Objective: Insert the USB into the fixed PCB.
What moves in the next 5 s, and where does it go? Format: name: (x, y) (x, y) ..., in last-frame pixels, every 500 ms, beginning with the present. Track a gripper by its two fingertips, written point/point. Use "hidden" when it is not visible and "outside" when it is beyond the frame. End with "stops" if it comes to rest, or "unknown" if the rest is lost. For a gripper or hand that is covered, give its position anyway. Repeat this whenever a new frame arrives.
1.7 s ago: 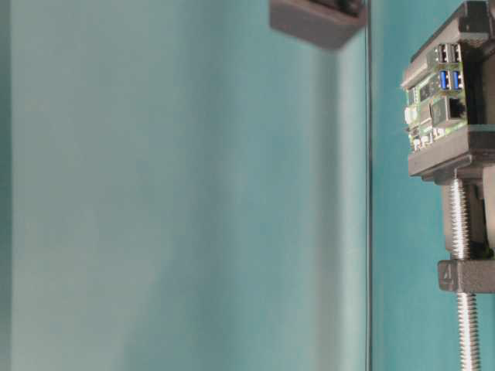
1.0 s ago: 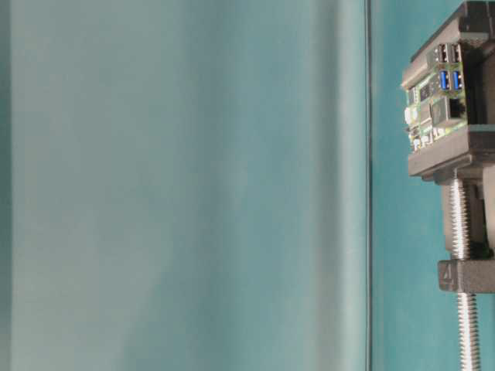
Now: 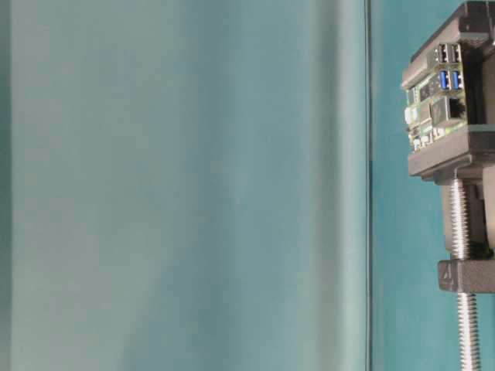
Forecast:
black USB cable plug: (493, 39) (491, 29) (478, 35) (464, 41) (456, 47) (456, 49) hidden hidden hidden hidden hidden
right gripper: outside outside outside (466, 48)/(463, 34) (461, 52)/(458, 38) (460, 55)/(457, 41) (458, 55)/(455, 41) stops

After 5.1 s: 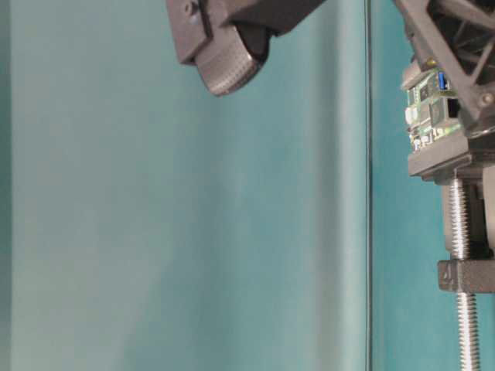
right gripper: (455, 55)/(452, 41) (453, 56)/(450, 42) (453, 57)/(450, 43) (451, 57)/(448, 43) (451, 57)/(448, 43) (450, 57)/(447, 43) (450, 57)/(447, 43) (448, 56)/(445, 42) stops

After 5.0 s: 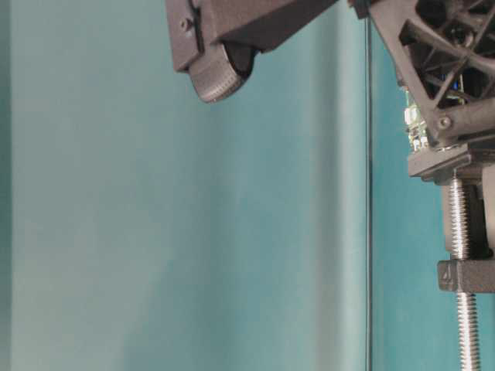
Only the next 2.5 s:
right gripper: (445, 56)/(442, 42) (446, 58)/(442, 38) (445, 61)/(439, 27) (438, 61)/(431, 14) (416, 37)/(410, 4) outside

